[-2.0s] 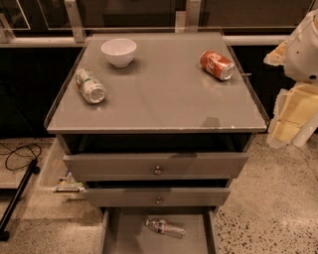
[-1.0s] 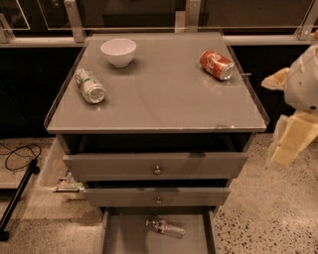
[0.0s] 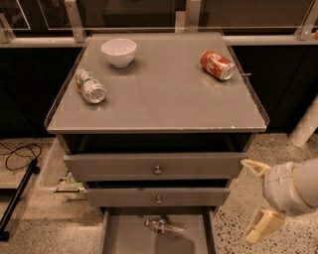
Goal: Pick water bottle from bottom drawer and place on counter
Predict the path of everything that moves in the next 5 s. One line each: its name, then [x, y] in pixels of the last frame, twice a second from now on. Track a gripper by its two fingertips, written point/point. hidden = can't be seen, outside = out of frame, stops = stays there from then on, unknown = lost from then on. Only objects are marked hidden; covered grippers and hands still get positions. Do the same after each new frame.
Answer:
robot gripper: [241, 162]/[247, 242] [234, 176]/[237, 251] [227, 186]/[226, 252] [219, 193]/[214, 252] [212, 200]/[205, 252] [207, 204]/[200, 252] [207, 206]/[199, 252] [206, 212]/[200, 252] [202, 218]/[198, 252] [197, 220]/[194, 252] [194, 217]/[190, 252]

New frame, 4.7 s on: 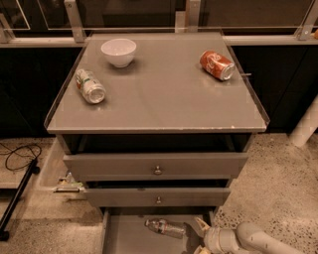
robot gripper: [195, 218]/[191, 252] [194, 217]/[189, 252] [190, 212]/[182, 252] [188, 208]/[177, 250] [184, 208]/[176, 250] [181, 210]/[176, 252] [177, 212]/[176, 252] [177, 213]/[175, 252] [174, 218]/[172, 245] [173, 222]/[171, 240] [172, 222]/[171, 238]

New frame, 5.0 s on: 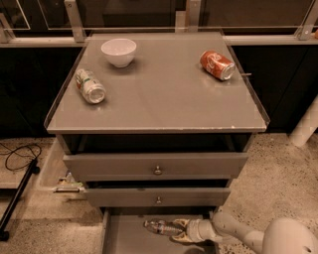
clear plastic water bottle: [165, 228] [167, 229] [176, 228] [191, 222] [209, 211] [218, 207] [227, 202] [236, 199] [246, 192] [239, 170] [227, 141]
robot gripper: [172, 222]/[171, 238] [174, 223]/[174, 240] [184, 222]/[183, 239] [199, 216]/[198, 234] [217, 205]/[216, 224] [227, 199]/[227, 221] [237, 192]/[238, 217] [246, 189]/[246, 215] [255, 181]/[257, 210] [248, 156]/[252, 188] [238, 125]/[241, 156]

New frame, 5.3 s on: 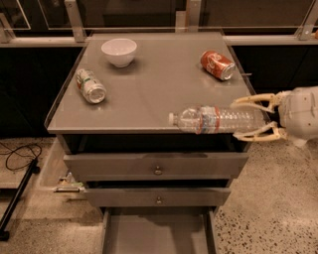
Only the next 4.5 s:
clear plastic water bottle: [218, 120] [223, 103] [217, 93] [203, 84] [200, 79] [194, 79] [187, 82] [188, 84] stops
robot gripper: [231, 104]/[234, 135] [237, 89]/[239, 121] [231, 78]/[233, 109] [215, 73]/[216, 99] [211, 71]/[211, 94] [206, 72]/[204, 94] [200, 75]/[197, 94] [201, 76]/[198, 95] stops

